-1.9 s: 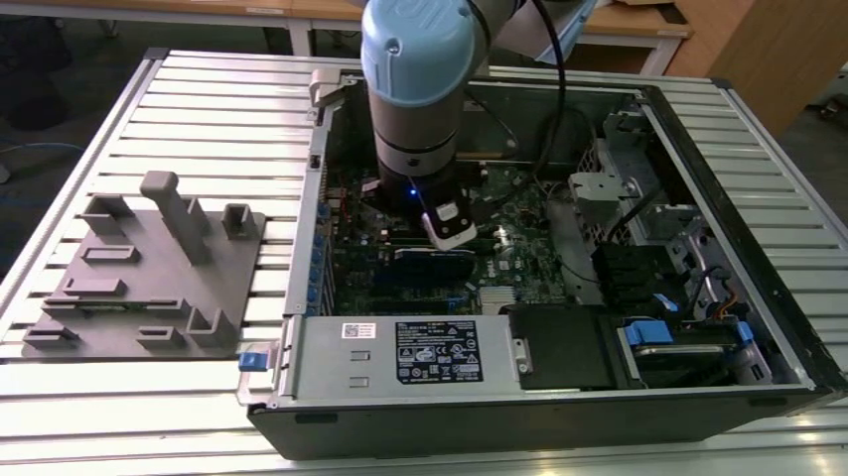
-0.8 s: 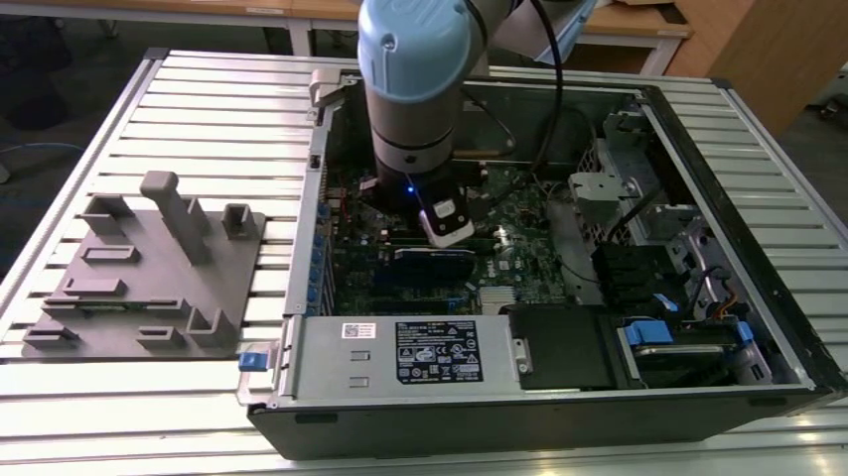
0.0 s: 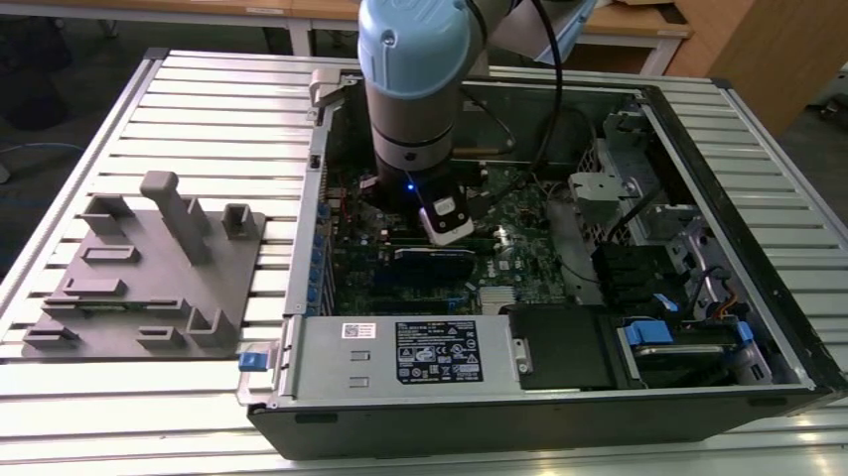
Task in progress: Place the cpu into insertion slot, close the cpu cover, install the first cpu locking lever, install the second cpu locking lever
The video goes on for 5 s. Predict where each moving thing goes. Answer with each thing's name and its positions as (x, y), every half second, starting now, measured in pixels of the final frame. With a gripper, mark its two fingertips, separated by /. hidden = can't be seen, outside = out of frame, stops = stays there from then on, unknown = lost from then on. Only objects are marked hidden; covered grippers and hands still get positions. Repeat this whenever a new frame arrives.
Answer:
gripper: (414, 227)/(414, 227) (414, 225)/(414, 225) (414, 225)/(414, 225) (415, 220)/(414, 220) (415, 214)/(415, 214) (416, 207)/(416, 207) (416, 205)/(416, 205) (417, 211)/(417, 211) (418, 209)/(418, 209) (422, 214)/(422, 214) (426, 215)/(426, 215)

